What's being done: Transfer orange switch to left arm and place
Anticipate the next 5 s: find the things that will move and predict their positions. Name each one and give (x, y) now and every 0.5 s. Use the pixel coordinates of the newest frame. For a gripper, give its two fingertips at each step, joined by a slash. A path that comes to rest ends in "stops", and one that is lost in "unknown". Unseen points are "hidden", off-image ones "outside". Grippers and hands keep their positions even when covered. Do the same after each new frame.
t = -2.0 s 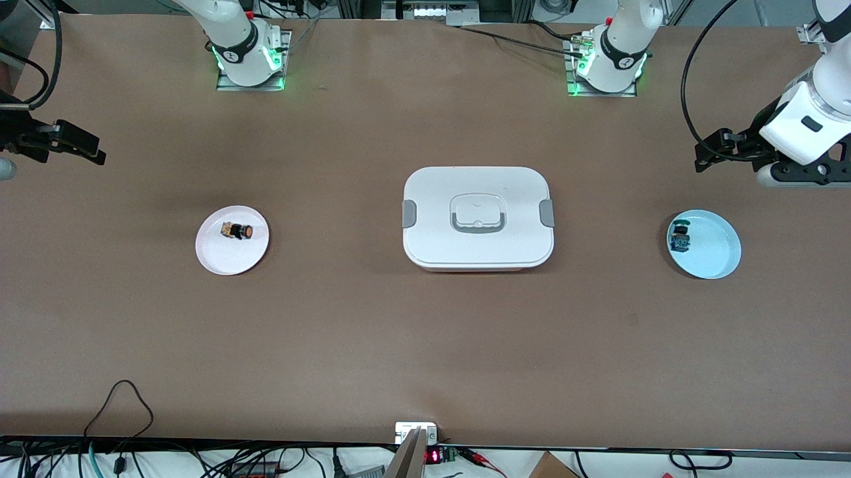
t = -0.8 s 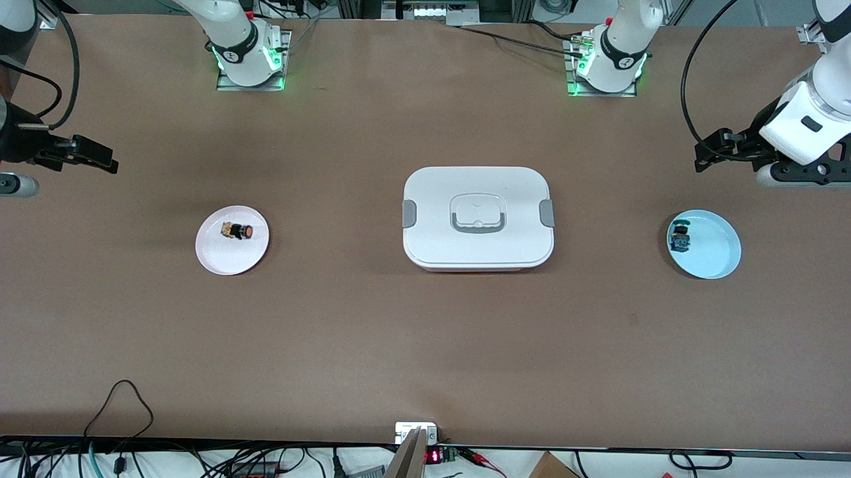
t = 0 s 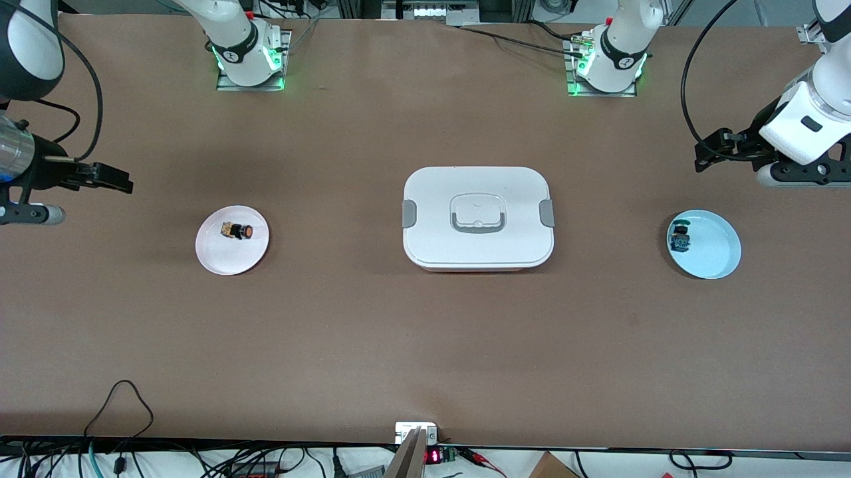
robot's right gripper: (81, 186)/(129, 189) (104, 207)/(149, 210) (148, 215)/(188, 216) (177, 222)/(215, 221) (192, 228)/(228, 227) (206, 233)/(240, 233) (212, 234)/(246, 234) (218, 231)/(251, 231) (222, 230)/(251, 230) (223, 232)/(248, 232) (208, 241)/(235, 240)

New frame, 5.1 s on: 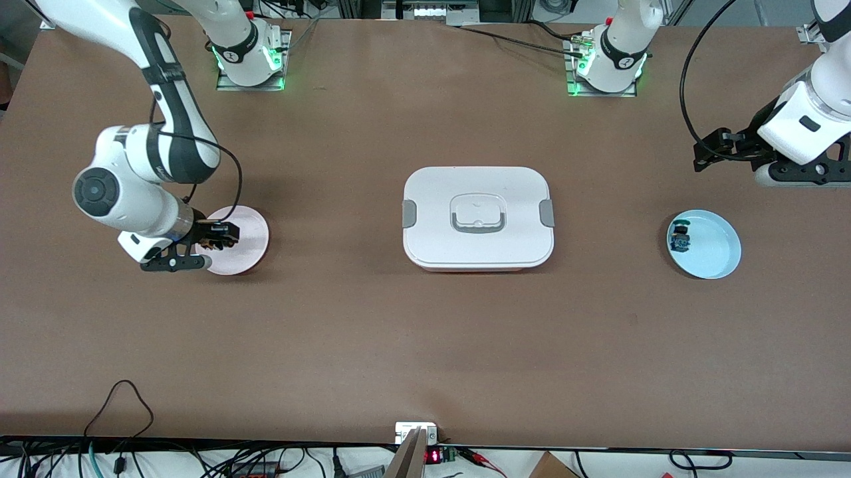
orange and black switch: (223, 234) (212, 230) (232, 220) (258, 209) (287, 197) (324, 183) (369, 177) (398, 174) (421, 170) (434, 166) (439, 165)
robot's left gripper: (697, 167)/(750, 167) (694, 164)/(747, 164) (681, 152)/(730, 153) (664, 133)/(704, 135) (655, 133)/(675, 136) (636, 127)/(642, 133) (601, 150)/(592, 152) (534, 166)/(525, 166) (470, 168)/(470, 169) (427, 147)/(434, 153) (429, 150)/(436, 162)
robot's right gripper: (206, 241)/(233, 239) (189, 242)/(219, 236) (198, 239)/(231, 222) (244, 223)/(272, 197) (287, 216)/(304, 180) (327, 207)/(335, 165) (380, 197)/(382, 156) (412, 194)/(412, 152) (434, 191)/(433, 150) (446, 186)/(446, 145) (449, 186)/(448, 145)

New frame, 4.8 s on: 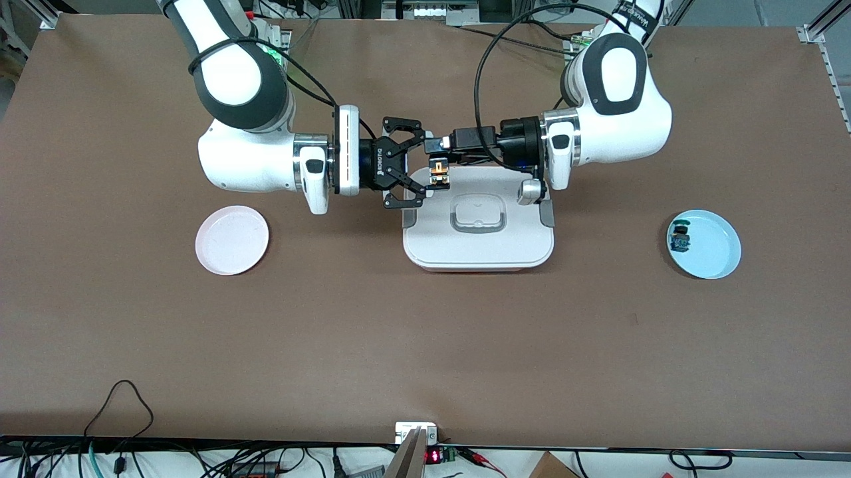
orange and black switch: (439, 165) (439, 166) (440, 167) (443, 169) (456, 175) (475, 181) (556, 191) (663, 215) (710, 243) stops
robot's left gripper: (427, 148)/(434, 159) (429, 149)/(436, 162) (425, 155)/(429, 162) (426, 155)/(429, 162) (433, 162)/(437, 169) (460, 165)/(469, 176) (551, 173)/(563, 187) (679, 201)/(687, 217) (727, 234)/(730, 249) (715, 235)/(717, 252) (724, 218)/(731, 253)
robot's right gripper: (449, 185)/(448, 144) (450, 186)/(449, 146) (450, 188)/(450, 147) (450, 188)/(450, 147) (444, 196)/(444, 142) (422, 211)/(426, 157) (380, 219)/(386, 165) (321, 233)/(326, 182) (311, 225)/(317, 182) (292, 214)/(309, 192) (225, 203)/(262, 198)

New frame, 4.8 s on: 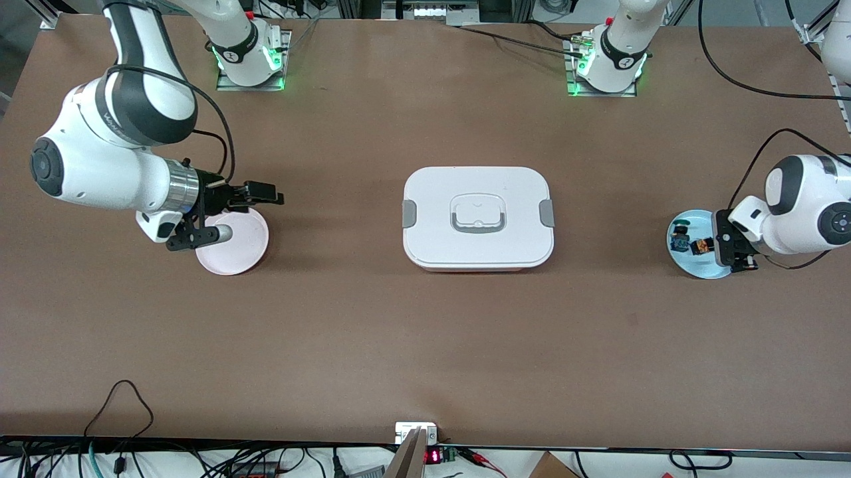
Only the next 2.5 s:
robot's left gripper: (721, 226)/(725, 259) (720, 201)/(736, 236) (683, 193)/(715, 220) (691, 206)/(736, 219) (734, 189)/(782, 189) (728, 184)/(775, 184)
robot's right gripper: (248, 208)/(280, 200) (166, 198)/(210, 197) (73, 202)/(123, 208) (60, 205)/(110, 211) (65, 194)/(115, 197) (62, 193)/(113, 196)

